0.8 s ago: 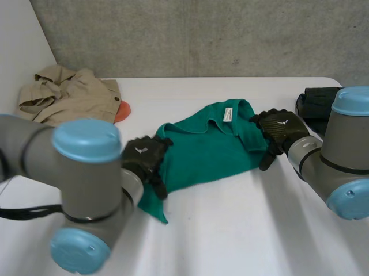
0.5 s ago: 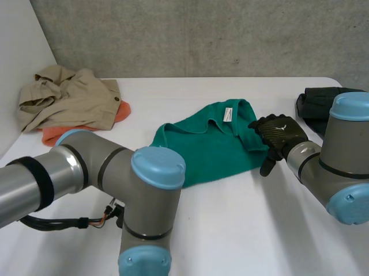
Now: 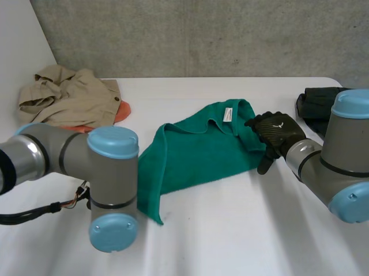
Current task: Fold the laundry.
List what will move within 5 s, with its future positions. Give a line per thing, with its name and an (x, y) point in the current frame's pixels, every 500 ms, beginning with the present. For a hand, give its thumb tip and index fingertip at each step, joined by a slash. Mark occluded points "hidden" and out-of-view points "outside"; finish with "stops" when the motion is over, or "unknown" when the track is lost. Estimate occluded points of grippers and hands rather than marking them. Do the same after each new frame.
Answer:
green towel: (201, 153) (201, 153) (204, 148) (186, 145) (177, 70) (188, 125) (190, 148) (190, 143) (193, 140) (186, 58) (187, 53)
left black-gloved robot hand: (130, 204)/(135, 165) (141, 204)/(147, 162) (137, 167)/(143, 144) (121, 136)/(130, 112) outside (108, 163)/(116, 147) (122, 183)/(132, 142) (110, 173)/(120, 141) (87, 166)/(99, 148) outside outside
right black-gloved robot hand: (261, 172)/(245, 124) (257, 175)/(236, 128) (244, 152)/(217, 105) (213, 138)/(196, 109) outside (275, 168)/(259, 153) (279, 183)/(265, 142) (287, 170)/(275, 138) (307, 172)/(289, 156) outside outside

